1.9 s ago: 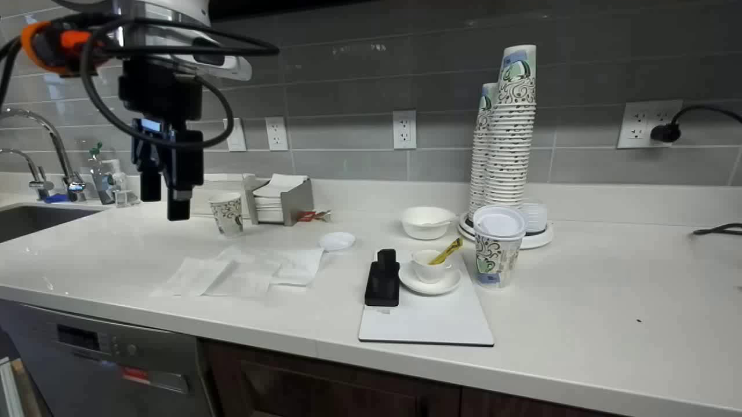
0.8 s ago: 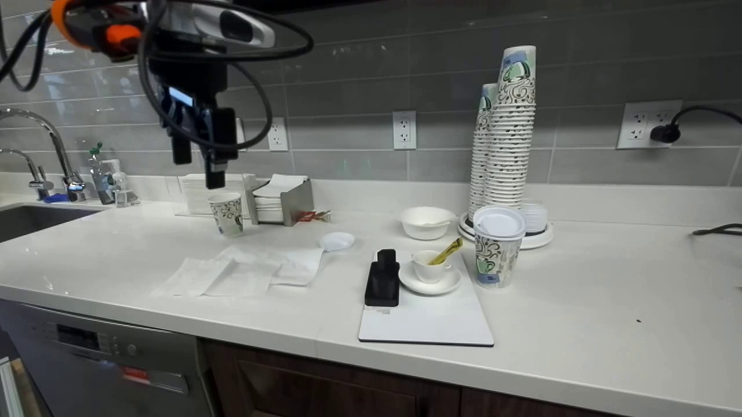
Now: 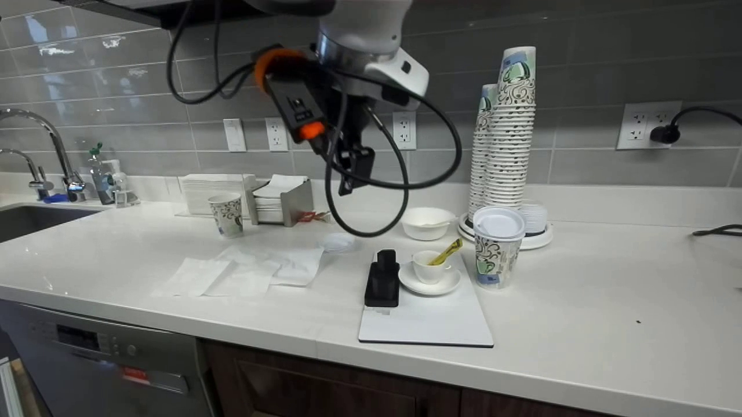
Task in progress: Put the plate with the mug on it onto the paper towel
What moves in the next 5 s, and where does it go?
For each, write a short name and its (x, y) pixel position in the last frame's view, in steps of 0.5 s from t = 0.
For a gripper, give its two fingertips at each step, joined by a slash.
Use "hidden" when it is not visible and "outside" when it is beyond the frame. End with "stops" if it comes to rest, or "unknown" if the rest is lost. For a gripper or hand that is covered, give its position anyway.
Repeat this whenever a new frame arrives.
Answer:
gripper: (344, 195)/(322, 157) (405, 242)/(386, 199) (411, 248)/(392, 205) (414, 258)/(396, 214) (441, 286)/(421, 240) (452, 292)/(439, 265) (460, 305)/(449, 282) (450, 306)/(439, 284) stops

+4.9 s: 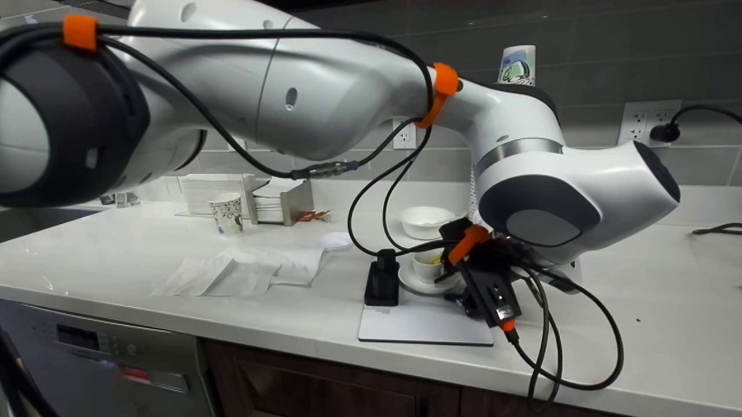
white saucer: (429, 278) (428, 277) (425, 274) (415, 270) (406, 260) (394, 251) (373, 246) (351, 242) (334, 243) (326, 245) (315, 247)
white mug: (430, 266) (429, 265) (426, 263) (416, 259) (408, 250) (397, 241) (374, 235) (353, 231) (336, 232) (328, 234) (315, 237)
yellow packet: (445, 253) (443, 253) (440, 249) (430, 245) (421, 237) (409, 228) (387, 222) (365, 217) (348, 217) (339, 219) (327, 222)
gripper: (446, 305)/(438, 288) (443, 301)/(438, 292) (442, 293)/(440, 290) (431, 291)/(429, 288) (424, 282)/(422, 278) (422, 267)/(420, 263) (401, 257)/(399, 254) (374, 257)/(371, 254) (357, 256)/(355, 253) (357, 258)/(355, 254) (338, 258)/(336, 255)

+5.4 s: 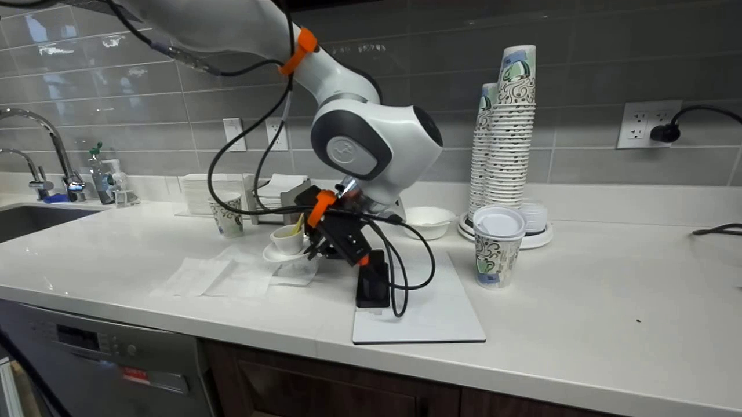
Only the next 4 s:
white saucer: (288, 251) (253, 240) (245, 234) (255, 237) (259, 246) (257, 254) stops
white mug: (288, 241) (254, 230) (248, 224) (257, 226) (259, 236) (257, 245) stops
yellow packet: (299, 225) hidden hidden hidden hidden hidden hidden (270, 232) (270, 232)
gripper: (311, 260)/(308, 258) (273, 252)/(271, 249) (260, 245)/(259, 242) (269, 248)/(268, 245) (269, 257)/(267, 254) (270, 265)/(265, 258) (284, 273)/(265, 253) (293, 257)/(260, 243) (271, 199)/(236, 199)

